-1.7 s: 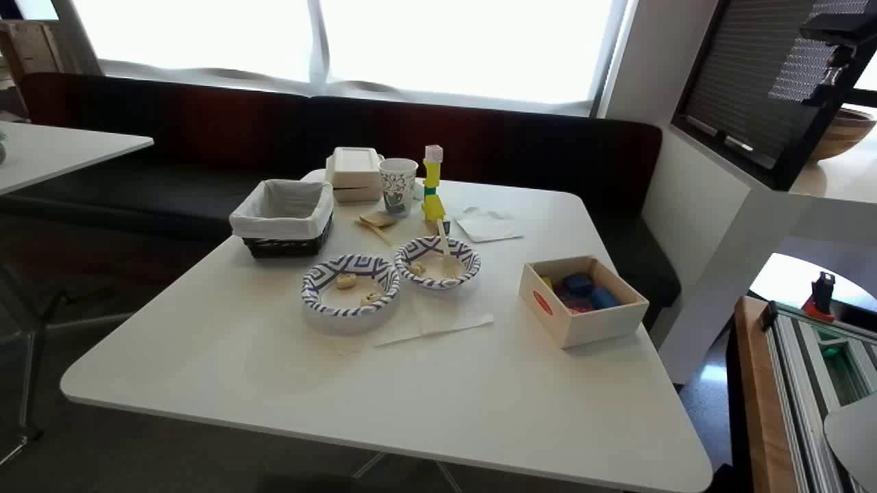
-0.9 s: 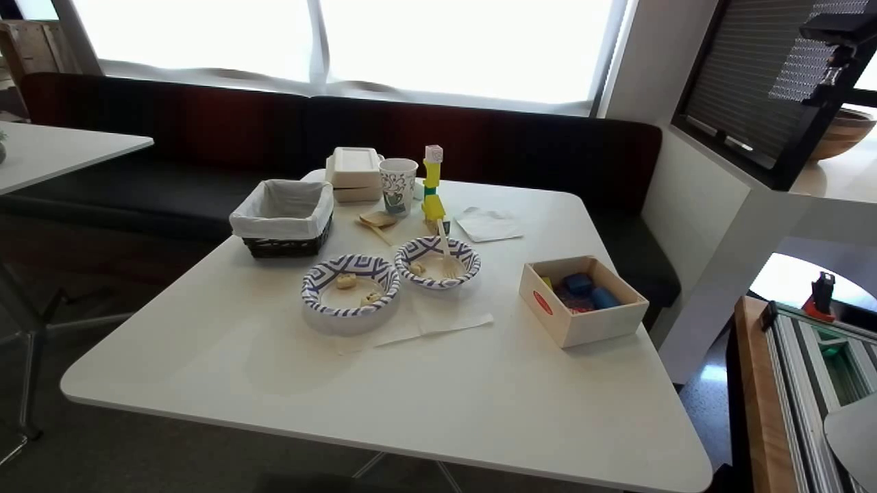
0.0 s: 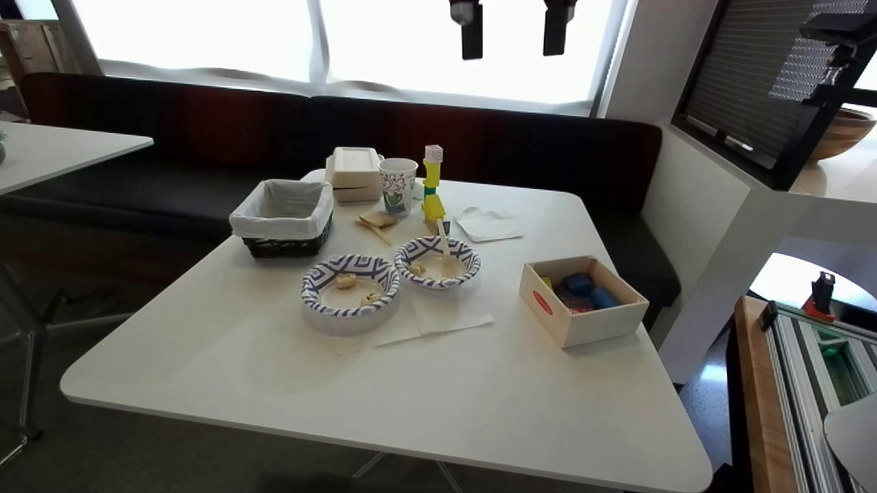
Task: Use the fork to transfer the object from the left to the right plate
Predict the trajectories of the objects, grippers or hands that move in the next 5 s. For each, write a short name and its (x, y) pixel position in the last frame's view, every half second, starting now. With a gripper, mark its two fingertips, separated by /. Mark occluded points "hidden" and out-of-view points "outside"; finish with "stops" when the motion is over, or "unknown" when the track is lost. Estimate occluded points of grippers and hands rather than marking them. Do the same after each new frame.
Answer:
gripper: (551, 56)/(478, 61) (517, 155)/(446, 156) (525, 179)/(459, 176) (525, 179)/(459, 176) (526, 177)/(461, 173) (518, 192)/(461, 184) (497, 216)/(447, 208) (481, 226)/(433, 220) (479, 225)/(432, 219) (474, 230)/(428, 225) (464, 240)/(428, 237)

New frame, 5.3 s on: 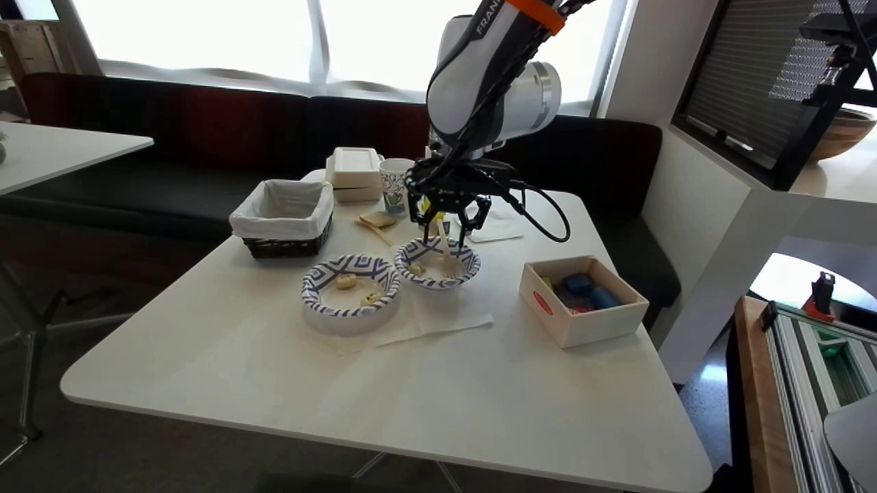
cream plastic fork: (447, 252) (447, 252) (446, 252) (442, 248) (441, 237) (434, 215) (405, 199) (393, 199) (372, 197) (365, 202) (364, 209)
gripper: (460, 244)/(428, 241) (456, 249)/(429, 247) (451, 253)/(434, 252) (445, 251)/(438, 251) (445, 236)/(439, 236) (439, 215)/(433, 214) (416, 188)/(410, 185) (404, 185)/(398, 183) (374, 187)/(367, 185) (374, 196)/(368, 195) (375, 207)/(369, 206)

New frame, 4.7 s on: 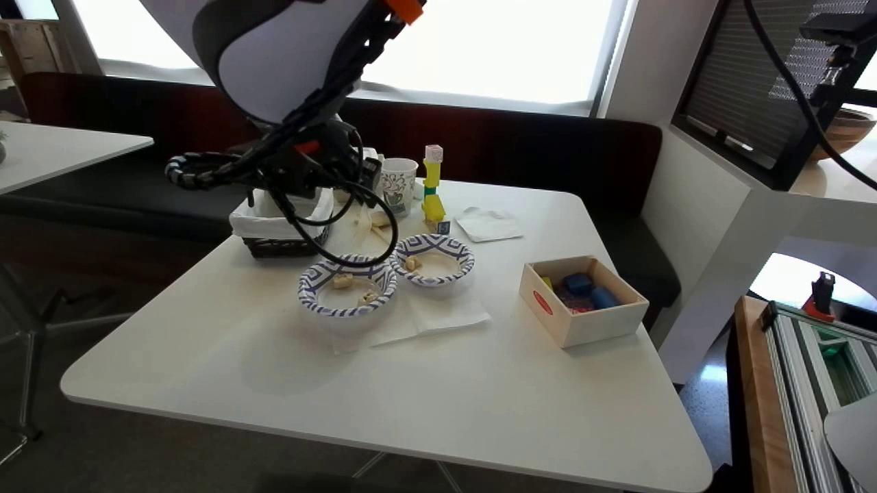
cream plastic fork: (366, 205) (363, 211) (361, 215) (359, 218) (357, 221) (355, 225) (354, 226) (356, 228) (358, 231) (353, 231) (354, 242)
gripper: (374, 201)/(368, 200) (372, 210)/(367, 210) (362, 224)/(357, 223) (359, 230)/(355, 229) (361, 226)/(357, 226) (359, 225)/(354, 225) (357, 225)/(353, 224) (361, 228)/(356, 227) (363, 231)/(358, 231) (357, 228)/(352, 227) (363, 239)/(358, 238)

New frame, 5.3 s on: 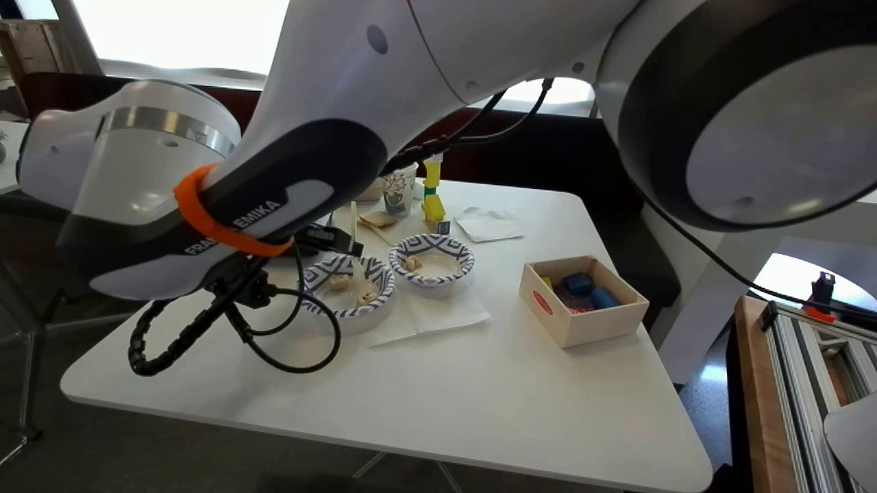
cream plastic fork: (356, 251) (362, 243) (357, 236) (344, 240) (341, 247) (339, 252) (332, 254) (307, 245) (288, 238) (283, 239) (278, 240)
beige food piece: (338, 282) (341, 283) (341, 283) (341, 283) (341, 285) (340, 288) (334, 288) (304, 281) (279, 276) (270, 276) (262, 275)
large blue-patterned paper bowl: (345, 290) (349, 291) (349, 292) (349, 292) (349, 292) (349, 292) (344, 291) (316, 286) (294, 282) (285, 284) (275, 285)
small blue-patterned paper bowl: (432, 263) (432, 263) (432, 263) (432, 263) (432, 263) (432, 263) (429, 263) (407, 262) (389, 262) (382, 262) (375, 262)
long white paper towel: (406, 314) (408, 314) (408, 314) (408, 314) (408, 314) (408, 314) (405, 313) (376, 310) (353, 308) (345, 308) (337, 308)
gripper: (360, 247)/(355, 246) (368, 237)/(364, 237) (362, 222)/(358, 222) (346, 227)/(341, 227) (346, 230)/(341, 229) (342, 238)/(337, 237) (337, 243)/(332, 243) (321, 243)/(316, 242) (301, 244)/(296, 243) (289, 253)/(284, 251) (284, 243)/(279, 241)

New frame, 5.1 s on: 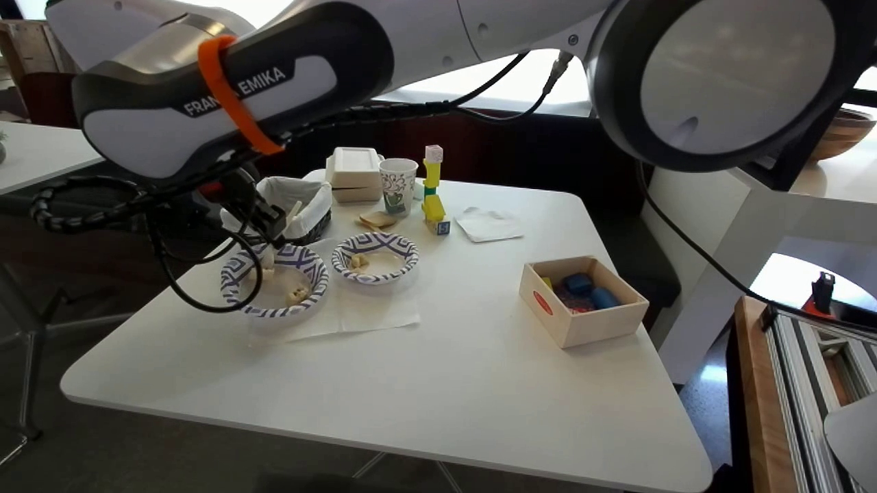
cream plastic fork: (277, 238) (278, 239) (293, 246) (284, 232) (279, 216) (294, 224) (327, 221) (347, 221) (360, 217) (374, 216) (381, 229)
beige food piece: (260, 275) (263, 272) (278, 274) (267, 264) (263, 244) (286, 250) (321, 247) (341, 247) (355, 243) (367, 243) (375, 255)
gripper: (283, 241)/(278, 239) (283, 241)/(279, 239) (305, 246)/(301, 243) (295, 238)/(291, 236) (284, 219)/(279, 217) (299, 227)/(292, 226) (360, 222)/(354, 221) (364, 222)/(358, 221) (367, 219)/(361, 219) (385, 214)/(380, 214) (392, 228)/(386, 228)

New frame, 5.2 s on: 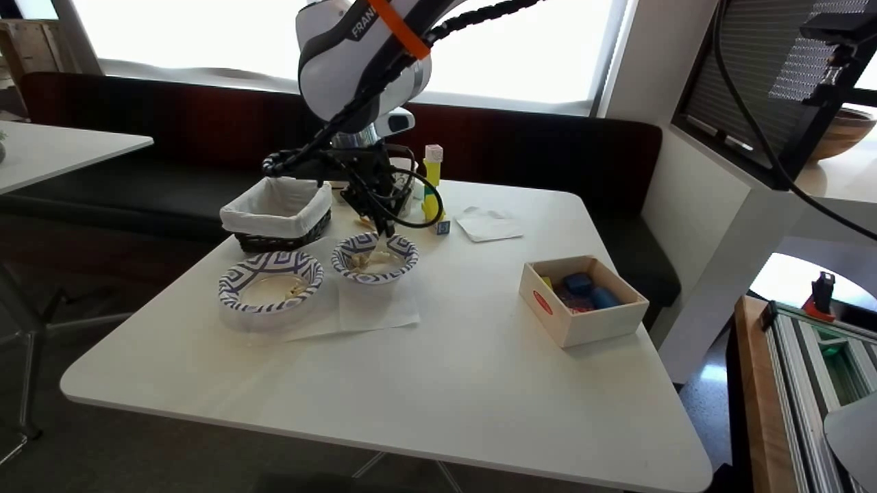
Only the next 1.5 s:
gripper: (392, 233)/(386, 233) (399, 238)/(376, 236) (420, 213)/(373, 222) (439, 174)/(386, 195)

